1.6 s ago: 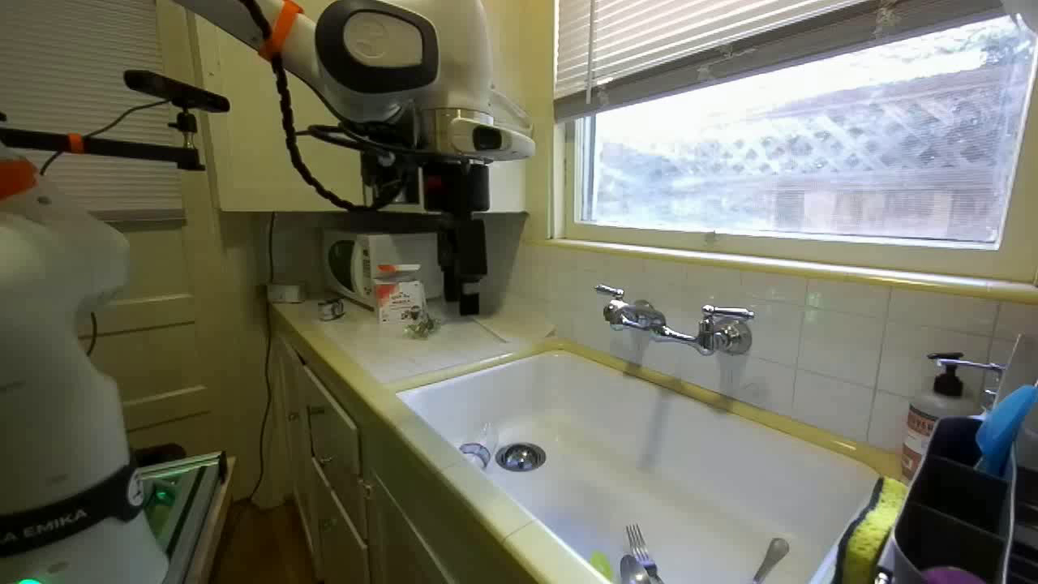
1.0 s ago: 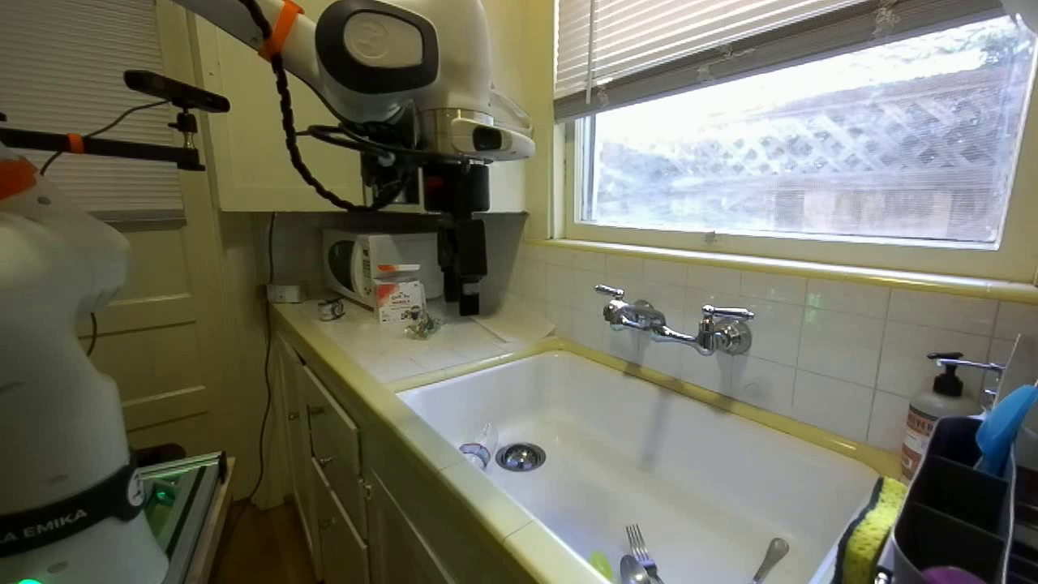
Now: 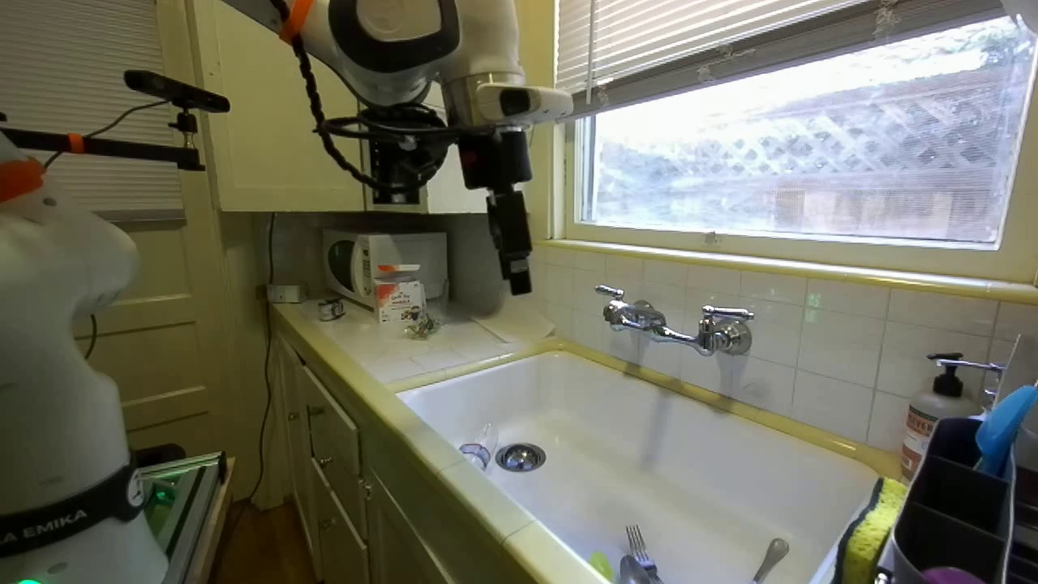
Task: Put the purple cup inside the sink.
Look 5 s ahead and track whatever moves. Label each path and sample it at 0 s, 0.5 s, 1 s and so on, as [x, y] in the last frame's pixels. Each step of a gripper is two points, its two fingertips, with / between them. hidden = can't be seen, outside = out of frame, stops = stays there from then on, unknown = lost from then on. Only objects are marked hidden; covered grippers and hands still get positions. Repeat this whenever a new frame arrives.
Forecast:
gripper: [524, 293]/[513, 280] [728, 213]/[703, 207] [978, 240]/[926, 235] [1016, 255]/[959, 247] [1036, 361]/[987, 325] outside/[1024, 360] outside outside outside outside outside

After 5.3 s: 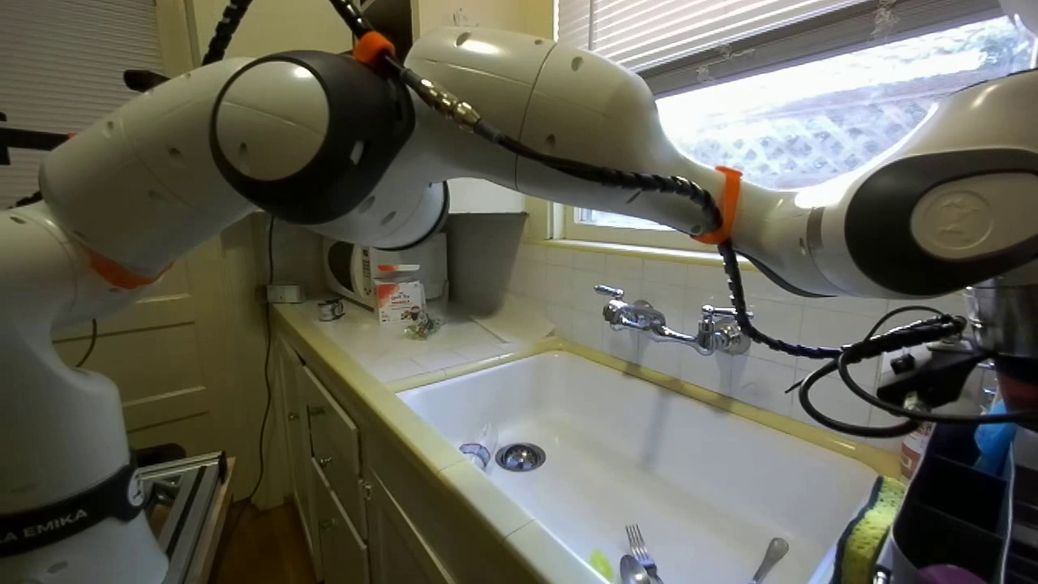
purple plastic cup: hidden hidden hidden hidden [1015, 412] [877, 385] [741, 369] [700, 405] [693, 466] [686, 515] [683, 528]
gripper: outside outside outside outside outside [907, 355]/[842, 350] [718, 349]/[678, 346] [724, 359]/[684, 354] [706, 457]/[677, 437] [703, 517]/[675, 497] [703, 517]/[674, 500]

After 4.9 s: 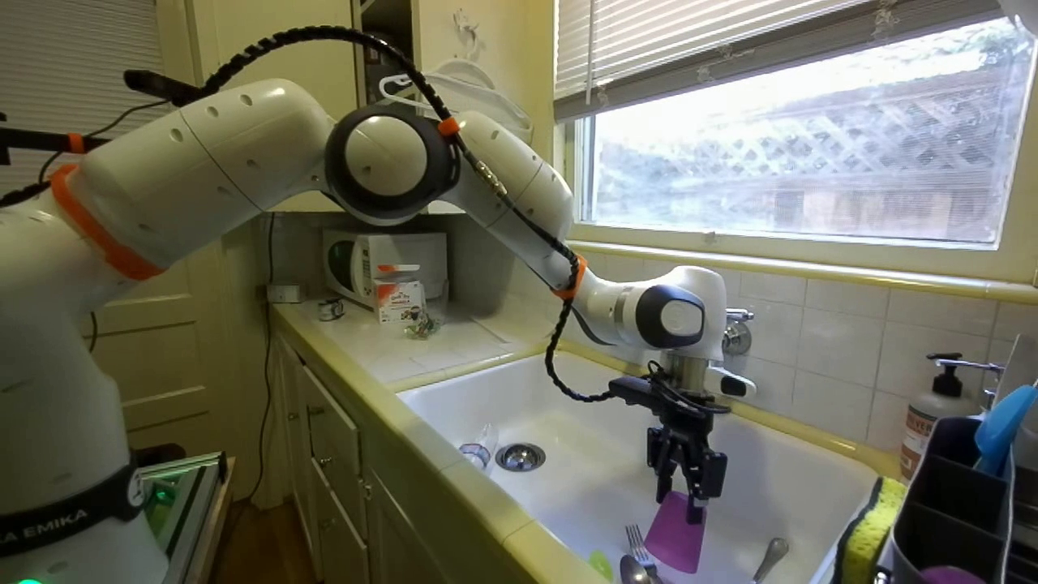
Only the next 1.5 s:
purple plastic cup: [675, 534] [703, 518] [689, 566] [688, 565]
gripper: [692, 523]/[664, 505] [715, 511]/[687, 489] [698, 570]/[667, 537] [680, 522]/[638, 494]

